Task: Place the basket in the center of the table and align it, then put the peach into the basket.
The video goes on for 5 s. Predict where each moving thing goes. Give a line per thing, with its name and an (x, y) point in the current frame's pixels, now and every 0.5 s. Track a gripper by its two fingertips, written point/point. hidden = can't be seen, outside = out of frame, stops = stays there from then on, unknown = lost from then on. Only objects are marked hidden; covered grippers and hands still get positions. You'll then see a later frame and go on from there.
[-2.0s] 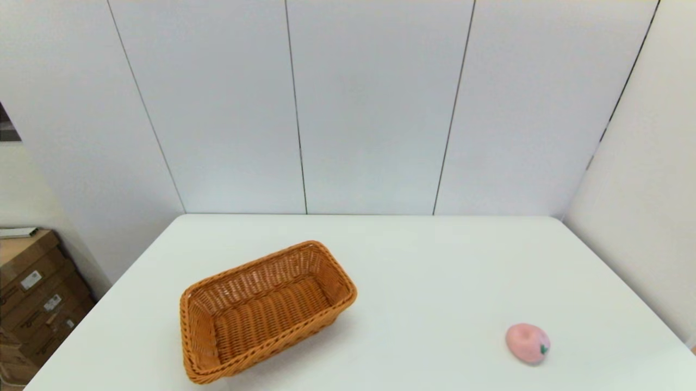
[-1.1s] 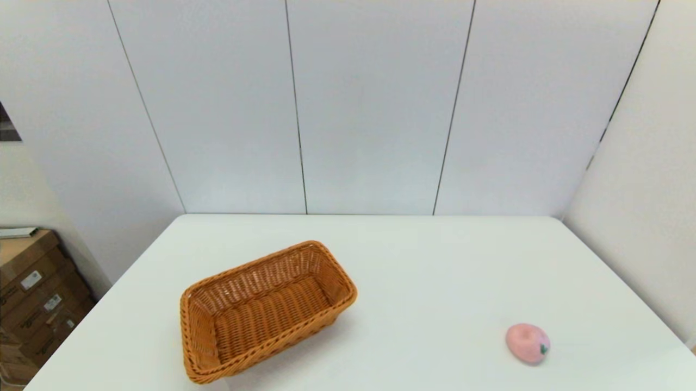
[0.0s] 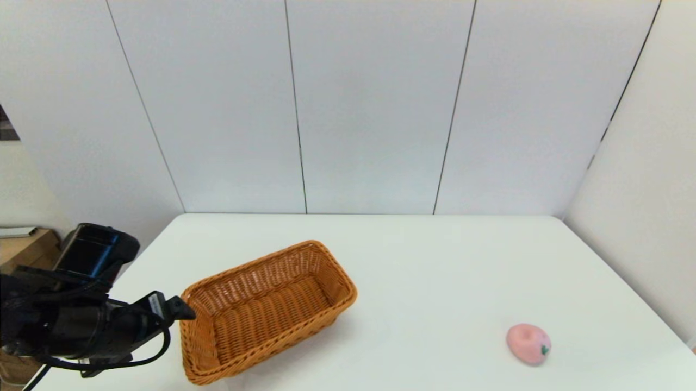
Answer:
brown wicker basket: (266, 311) (266, 311) (267, 310) (270, 309) (306, 307) (345, 305) (377, 310) (376, 323) (371, 325) stops
left gripper: (197, 316)/(160, 335) (233, 316)/(189, 347) (241, 320)/(201, 350) (226, 331)/(214, 339) (254, 320)/(244, 326) (284, 308)/(274, 313) (309, 308)/(299, 312) (308, 324)/(298, 330) (306, 327)/(296, 333) stops

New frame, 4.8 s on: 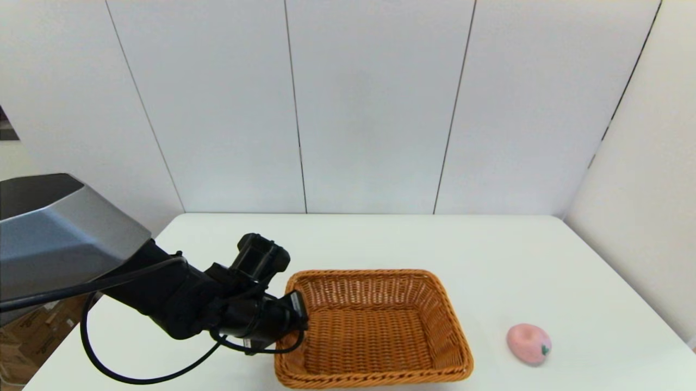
left gripper: (307, 330)/(297, 336) (307, 329)/(296, 335) (315, 323)/(288, 338) (309, 281)/(279, 300) (270, 232)/(233, 251) outside outside outside outside outside outside

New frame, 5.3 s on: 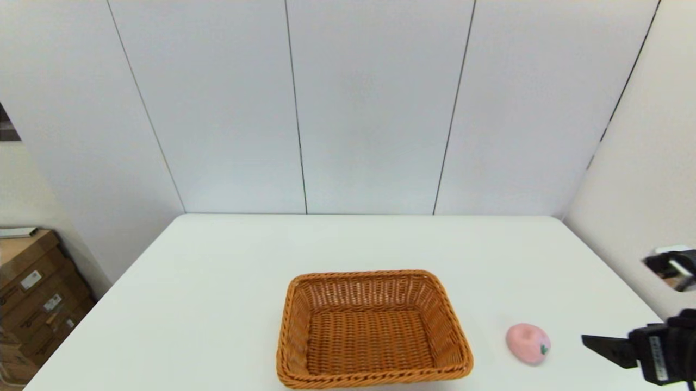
pink peach: (527, 343) (527, 343) (526, 342) (522, 334) (497, 299) (430, 270) (403, 313) (378, 353) stops
right gripper: (582, 339)/(624, 340) (525, 345)/(572, 342) (506, 346)/(544, 341) (518, 336)/(538, 332) (497, 299)/(516, 297) (435, 258)/(459, 262) (431, 247)/(465, 252) (436, 239)/(478, 246) (567, 280)/(590, 286) (689, 317)/(695, 323) outside

